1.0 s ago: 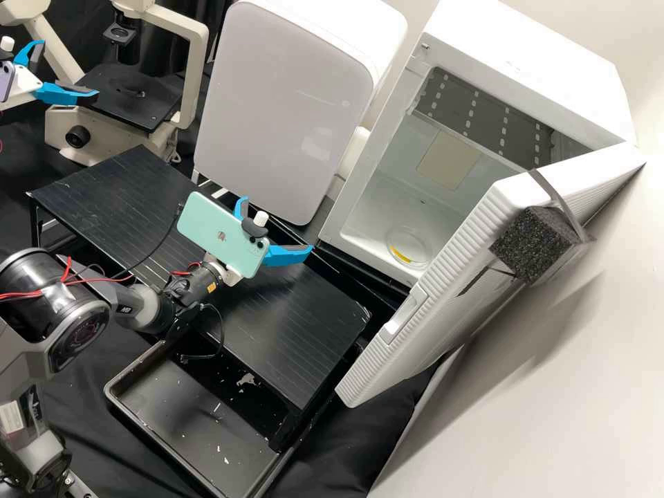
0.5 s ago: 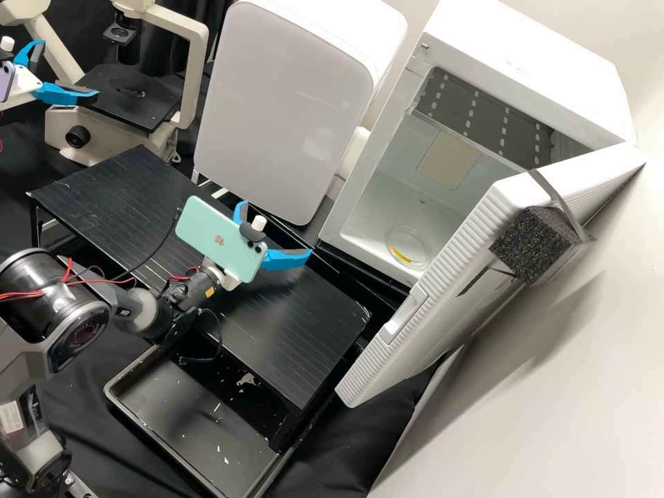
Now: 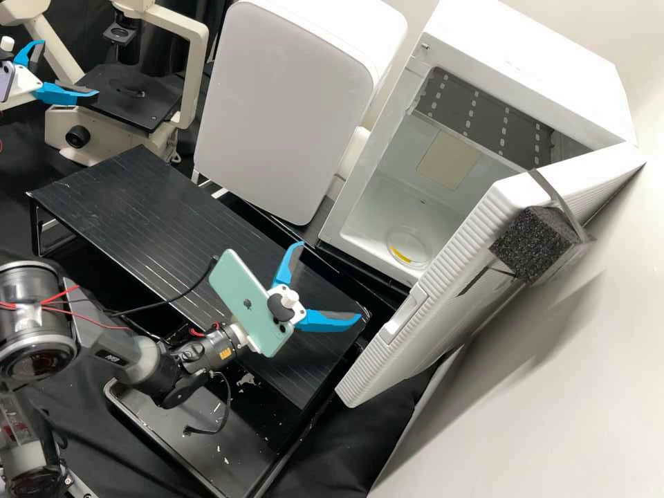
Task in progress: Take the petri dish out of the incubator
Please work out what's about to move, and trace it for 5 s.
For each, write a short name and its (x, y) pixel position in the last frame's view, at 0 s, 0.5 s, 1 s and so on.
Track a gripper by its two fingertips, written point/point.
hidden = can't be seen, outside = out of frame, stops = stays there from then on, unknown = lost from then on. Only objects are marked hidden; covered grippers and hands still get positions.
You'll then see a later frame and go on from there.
right gripper: (303, 242)/(361, 315) (349, 243)/(400, 321) (361, 235)/(412, 304) (371, 236)/(418, 303) (376, 231)/(421, 296) (380, 224)/(425, 287) (384, 219)/(429, 279) (383, 216)/(430, 276) (384, 217)/(431, 273) (382, 214)/(434, 267) (388, 218)/(434, 261)

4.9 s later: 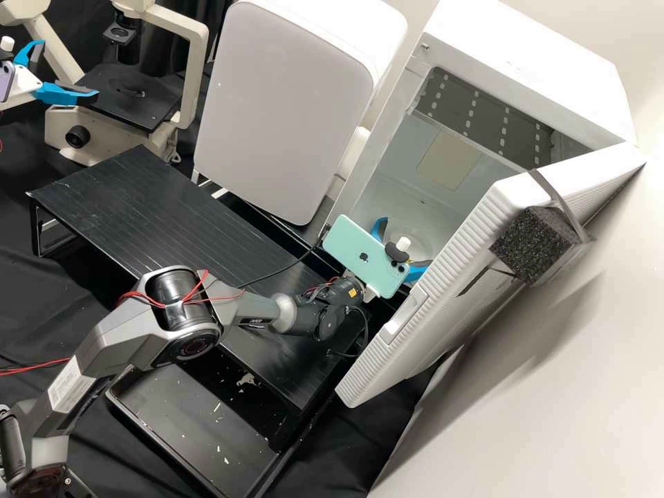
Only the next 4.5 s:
clear petri dish with yellow label: (409, 246) (409, 245) (406, 246) (390, 259) (344, 257) (268, 249) (220, 249) (207, 252) stops
right gripper: (387, 217)/(434, 261) (392, 221)/(434, 257) (389, 223)/(432, 259) (376, 236)/(419, 275) (328, 232)/(373, 272) (246, 225)/(298, 257) (196, 227)/(252, 252) (182, 229)/(239, 254) (179, 229)/(243, 257) (191, 217)/(265, 268)

